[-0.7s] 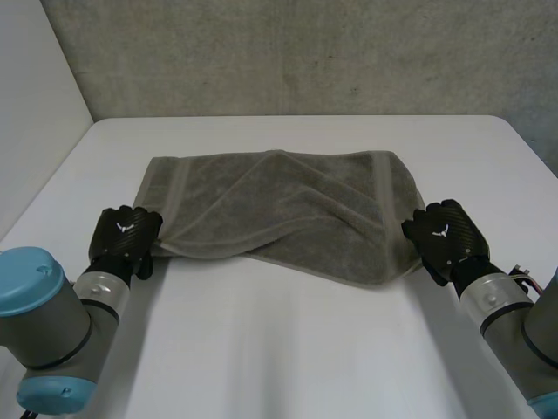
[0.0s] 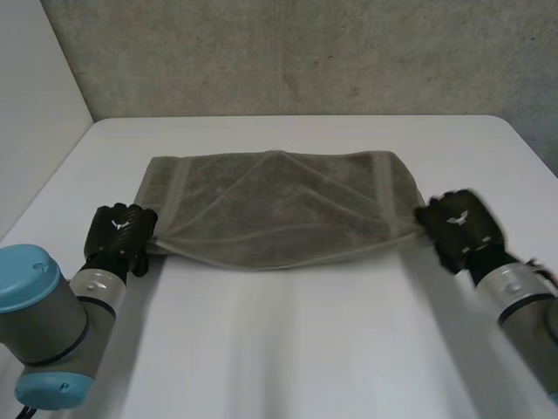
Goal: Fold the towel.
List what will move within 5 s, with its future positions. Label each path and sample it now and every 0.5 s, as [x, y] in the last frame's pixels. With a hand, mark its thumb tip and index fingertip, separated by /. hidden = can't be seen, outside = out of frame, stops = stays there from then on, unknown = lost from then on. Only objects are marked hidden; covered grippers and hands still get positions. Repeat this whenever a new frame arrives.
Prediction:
grey towel: [282, 208] [290, 219] [297, 228] [302, 227] [307, 227] [306, 227] [302, 226] [332, 231] [338, 236] [312, 237] [312, 237]
left robot hand: [143, 252]/[153, 234] [137, 255]/[145, 237] [136, 254]/[144, 233] [157, 240]/[168, 202] [177, 226]/[191, 170] [182, 235]/[195, 166] [176, 258]/[185, 180] [177, 264]/[186, 183] [183, 267]/[194, 185] [200, 272]/[215, 187] [213, 276]/[232, 189]
right robot hand: [434, 244]/[420, 225] [456, 251]/[443, 234] [471, 254]/[456, 234] [452, 234]/[437, 198] [433, 214]/[418, 162] [433, 217]/[419, 171] [445, 235]/[435, 211] [425, 185]/[412, 165] [390, 184]/[368, 148] [381, 252]/[355, 208] [405, 267]/[391, 246]

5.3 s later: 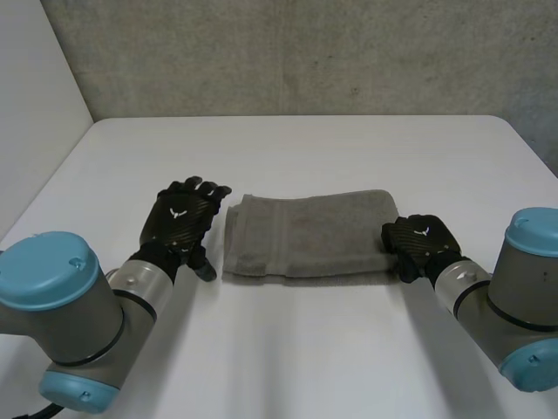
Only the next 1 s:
grey towel: [312, 237] [363, 256] [338, 264]
left robot hand: [212, 278]/[230, 190] [210, 254]/[227, 161] [232, 221]/[241, 120]
right robot hand: [399, 266]/[388, 247] [463, 258]/[448, 238] [356, 268]/[327, 225]

